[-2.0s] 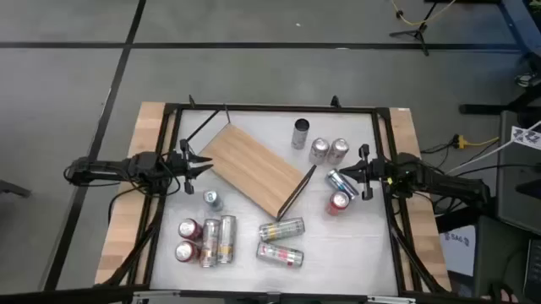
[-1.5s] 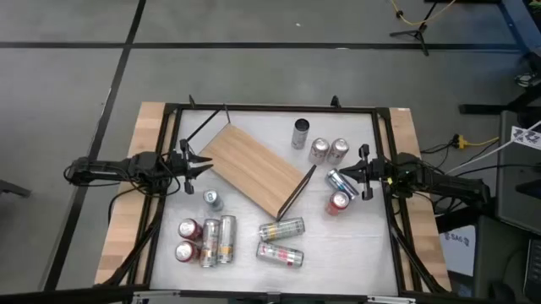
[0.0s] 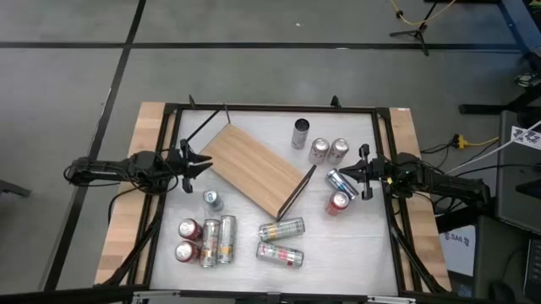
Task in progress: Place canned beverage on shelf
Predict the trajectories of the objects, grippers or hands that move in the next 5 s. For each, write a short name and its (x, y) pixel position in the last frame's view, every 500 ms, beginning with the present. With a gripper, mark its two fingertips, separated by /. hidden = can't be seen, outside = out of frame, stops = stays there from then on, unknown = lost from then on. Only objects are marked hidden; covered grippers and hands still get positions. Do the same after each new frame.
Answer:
robot's left gripper: (213, 159)/(213, 164) (212, 154)/(214, 167) (208, 147)/(206, 161) (216, 141)/(214, 155) (224, 142)/(230, 152) (213, 163)/(223, 167) (212, 172)/(223, 175) (214, 186)/(227, 189) (204, 191)/(218, 196) stops

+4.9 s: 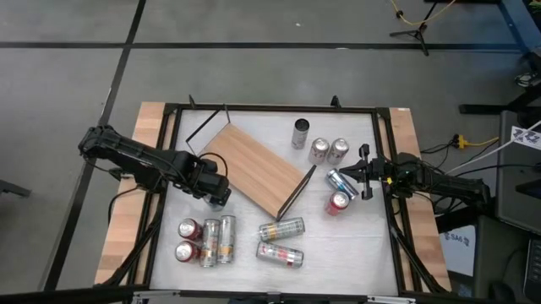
blue and silver slim can: (213, 200) (213, 200) (213, 200) hidden hidden hidden hidden (225, 145) (218, 138) (219, 138) (213, 141)
robot's left gripper: (204, 193)/(218, 198) (205, 190)/(219, 196) (205, 193)/(220, 197) (206, 192)/(221, 198) (208, 195)/(220, 203) (209, 195)/(219, 202) (212, 180)/(221, 187) (215, 138)/(224, 146) (212, 127)/(219, 136) (216, 130)/(222, 139) (207, 132)/(213, 141)

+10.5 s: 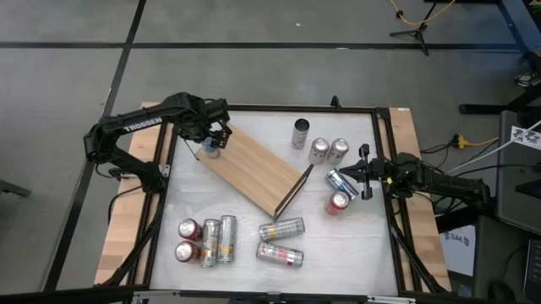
robot's left gripper: (199, 140)/(215, 145) (203, 138)/(220, 142) (204, 137)/(218, 142) (206, 136)/(216, 143) (206, 134)/(214, 143) (206, 133)/(213, 143) (206, 132)/(213, 143) (205, 131)/(214, 144) (205, 131)/(214, 144) (205, 131)/(214, 144) (209, 122)/(218, 134)
robot's right gripper: (339, 171)/(339, 171) (339, 171)/(339, 171) (339, 171)/(339, 171) (339, 171)/(339, 171) (339, 171)/(339, 171) (339, 171)/(339, 171) (339, 171)/(339, 171) (339, 171)/(339, 171) (340, 168)/(340, 167) (340, 169)/(340, 160) (340, 170)/(341, 158)

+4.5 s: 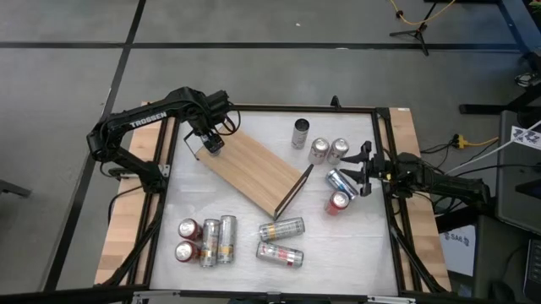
robot's left gripper: (205, 131)/(214, 144) (209, 122)/(218, 134) (235, 100)/(244, 114) (249, 97)/(258, 112) stops
robot's right gripper: (340, 169)/(340, 160) (340, 170)/(341, 158) (353, 159)/(354, 148) (350, 164)/(353, 155) (348, 177)/(354, 169) (346, 185)/(352, 178) (342, 185)/(348, 178) (341, 187)/(348, 180) (341, 188)/(348, 181) stops

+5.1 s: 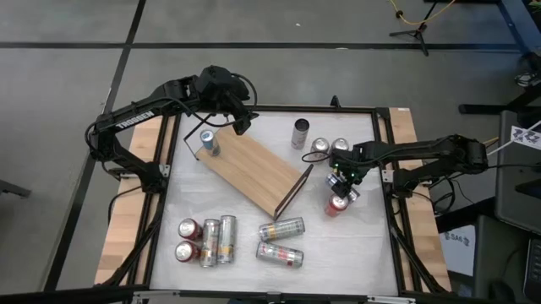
robot's right gripper: (340, 192)/(350, 182) (339, 193)/(349, 182) (339, 194)/(349, 184) (335, 191)/(347, 183) (335, 189)/(347, 181) (344, 183)/(357, 175) (349, 189)/(362, 180) (349, 198)/(362, 189) (347, 201)/(360, 190) (350, 200)/(358, 193) (358, 211)/(367, 203)

